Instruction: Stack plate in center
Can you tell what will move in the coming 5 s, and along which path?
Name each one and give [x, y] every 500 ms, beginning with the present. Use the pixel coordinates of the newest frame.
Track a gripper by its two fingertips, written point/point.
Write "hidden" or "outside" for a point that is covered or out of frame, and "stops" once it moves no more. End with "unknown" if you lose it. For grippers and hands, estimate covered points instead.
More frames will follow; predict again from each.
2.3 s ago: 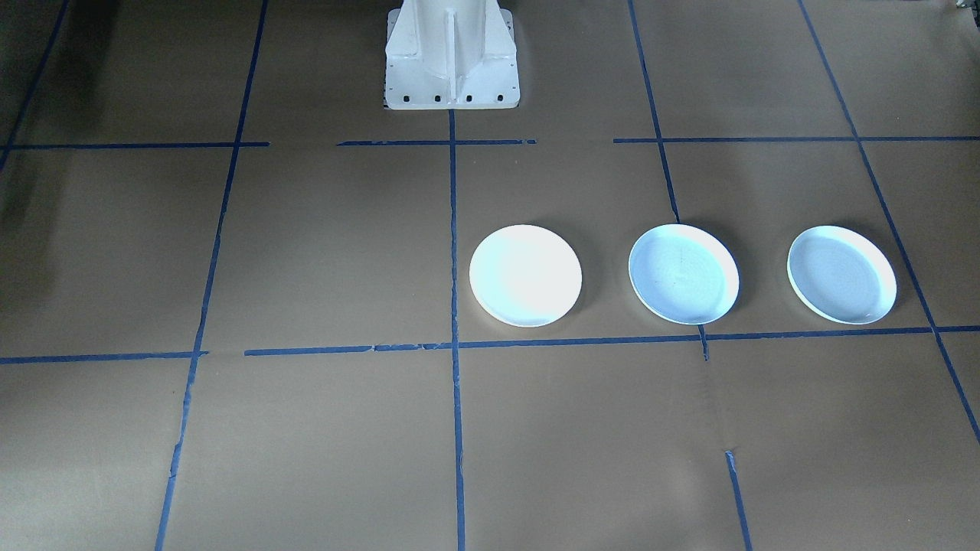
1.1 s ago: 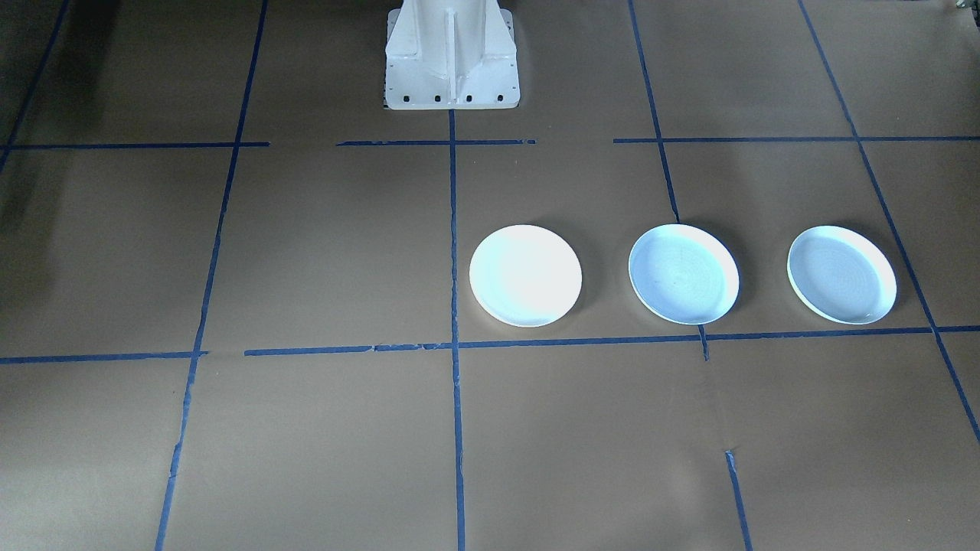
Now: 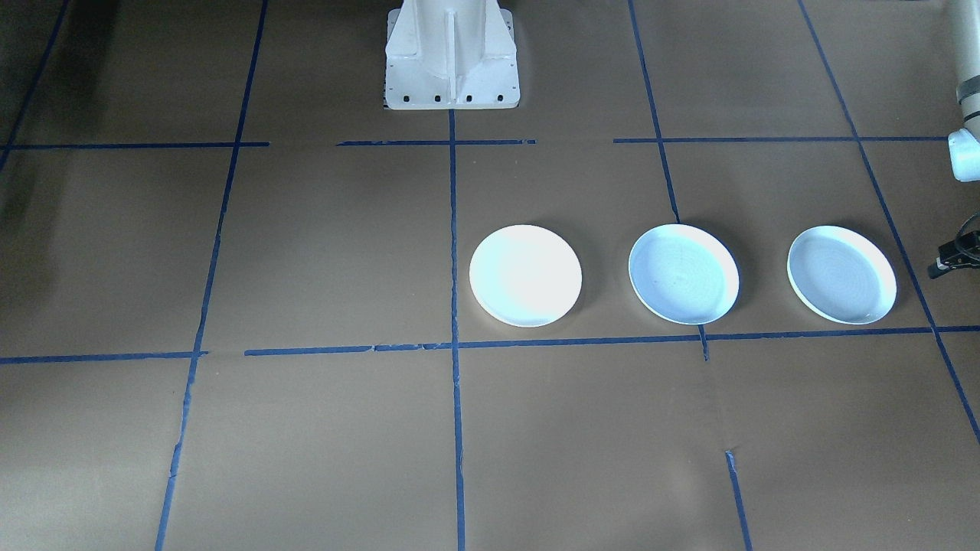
pale lavender plate: [841, 274] [841, 274] [841, 274] [840, 274] [836, 271] [825, 242] [790, 253] [752, 268] [699, 267] [687, 268] [685, 271]
gripper: [931, 268]/[929, 275] [911, 270]/[909, 278] [891, 272]/[888, 280] [875, 274]/[873, 281] [880, 273]/[880, 278] [872, 245]/[872, 249] [837, 257]/[837, 262] [800, 274]/[800, 279] [747, 273]/[747, 278] [732, 272]/[732, 278] [728, 271]/[728, 278]

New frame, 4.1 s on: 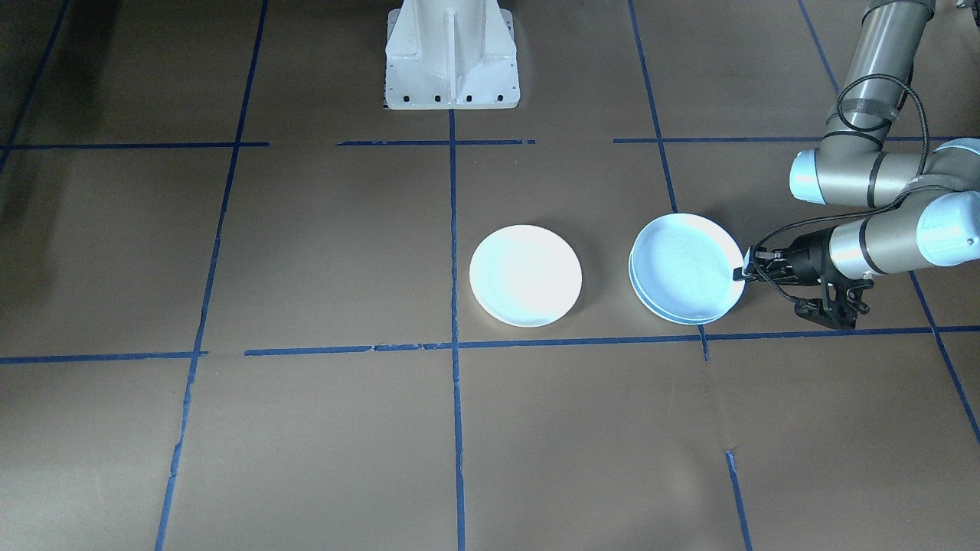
cream white plate: [525, 275] [525, 275] [525, 275] [525, 275] [525, 275] [525, 275] [524, 275] [519, 275] [518, 268] [547, 263] [606, 267]
gripper: [735, 272]/[735, 277] [731, 272]/[731, 278] [727, 271]/[727, 278] [701, 271]/[701, 278] [648, 270]/[649, 278] [596, 270]/[597, 277] [561, 269]/[563, 276] [563, 267]/[564, 272] [566, 263]/[567, 268] [597, 262]/[597, 266] [656, 265]/[656, 269]

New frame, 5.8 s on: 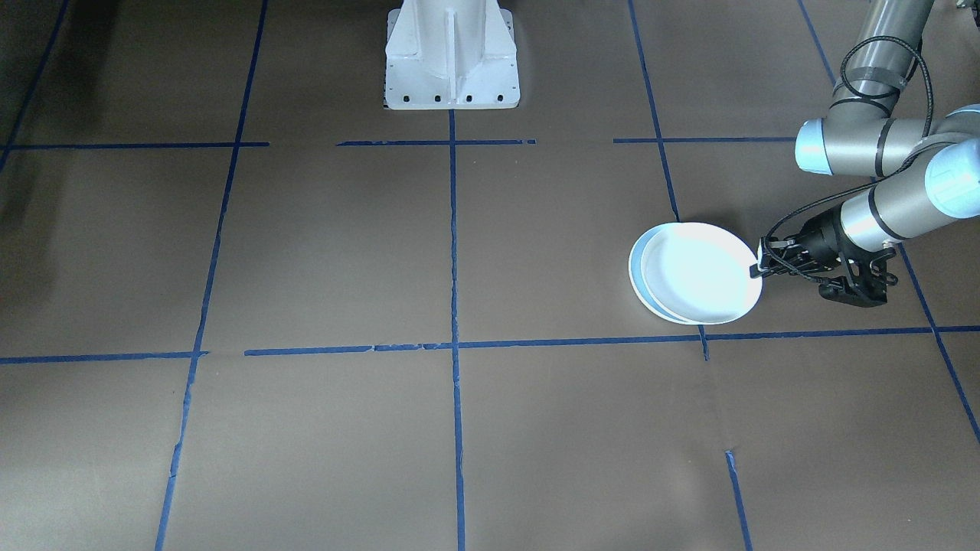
gripper: [752, 269]/[752, 274] [748, 267]/[748, 271] [744, 264]/[745, 269] [742, 264]/[742, 269] [752, 264]/[752, 270] [770, 264]/[770, 271] [794, 262]/[794, 271] [930, 238]/[930, 247] outside outside outside

